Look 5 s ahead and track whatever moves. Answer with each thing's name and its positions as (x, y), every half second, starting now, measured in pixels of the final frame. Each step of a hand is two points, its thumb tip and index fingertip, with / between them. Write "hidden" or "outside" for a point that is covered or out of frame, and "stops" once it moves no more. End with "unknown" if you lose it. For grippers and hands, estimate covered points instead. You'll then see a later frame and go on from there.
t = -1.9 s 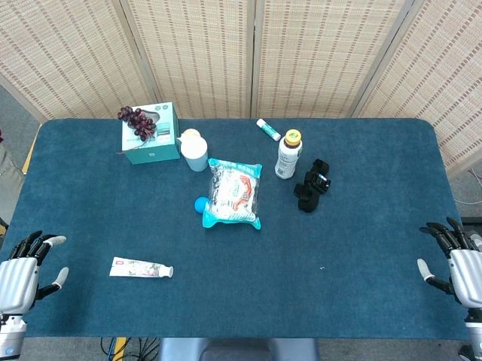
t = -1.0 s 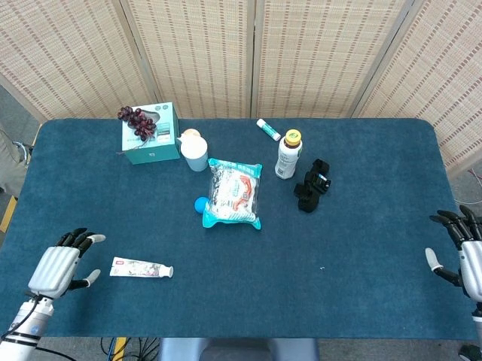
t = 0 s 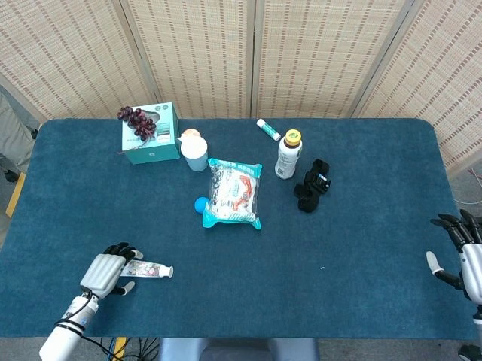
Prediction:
white toothpaste tube: (140, 269) (140, 269) (140, 269) (139, 265) (137, 264) (131, 251) (142, 248) (156, 247) (167, 243) (174, 238) (176, 238)
left robot hand: (133, 283)/(142, 256) (141, 282)/(149, 258) (145, 280)/(150, 261) (145, 273)/(149, 259) (145, 269)/(145, 256) (137, 256)/(139, 244) (146, 253)/(151, 241) (161, 251)/(166, 239) (173, 246)/(178, 232) (180, 242)/(184, 228) (183, 242)/(186, 229)
right robot hand: (429, 253)/(431, 221) (432, 254)/(434, 222) (434, 255)/(436, 223) (432, 256)/(434, 223) (427, 255)/(429, 223) (403, 249)/(398, 217) (349, 241)/(329, 219) (302, 244)/(275, 225) (268, 249)/(240, 233) (245, 252)/(219, 238) (232, 250)/(208, 238)

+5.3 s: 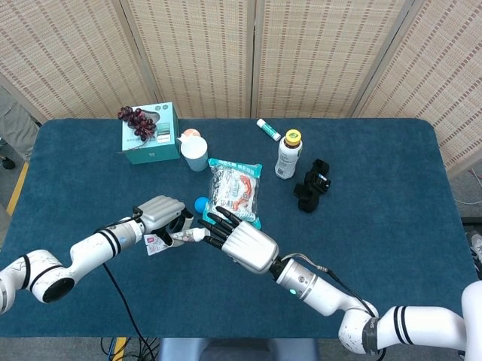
white toothpaste tube: (176, 238) (172, 241) (170, 240) (169, 240) (168, 239) (169, 238) (169, 240) (165, 240) (157, 238) (153, 240) (156, 235)
left robot hand: (183, 242)/(187, 229) (182, 243)/(185, 229) (181, 242)/(184, 228) (182, 242)/(185, 228) (181, 241)/(184, 226) (181, 242)/(184, 227) (183, 244)/(185, 228) (179, 243)/(181, 227) (167, 242)/(169, 228) (155, 245)/(162, 231) (150, 241)/(166, 223)
right robot hand: (226, 248)/(203, 238) (223, 246)/(202, 236) (221, 242)/(203, 232) (218, 240)/(203, 232) (217, 235)/(206, 227) (219, 232)/(211, 224) (218, 231)/(209, 221) (228, 232)/(213, 219) (262, 229)/(238, 211) (302, 224)/(277, 201) (323, 222)/(298, 196)

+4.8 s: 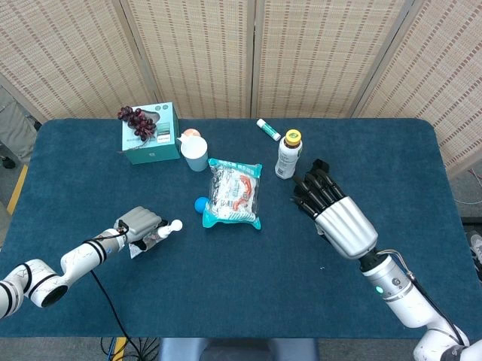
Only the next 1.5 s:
white toothpaste tube: (152, 239) (161, 229) stops
left robot hand: (150, 245)/(163, 229) (151, 235)/(171, 214) (134, 220)/(148, 186) (67, 239)/(63, 200)
right robot hand: (317, 224)/(292, 199) (333, 218)/(307, 192) (364, 211)/(346, 187) (416, 232)/(409, 194)

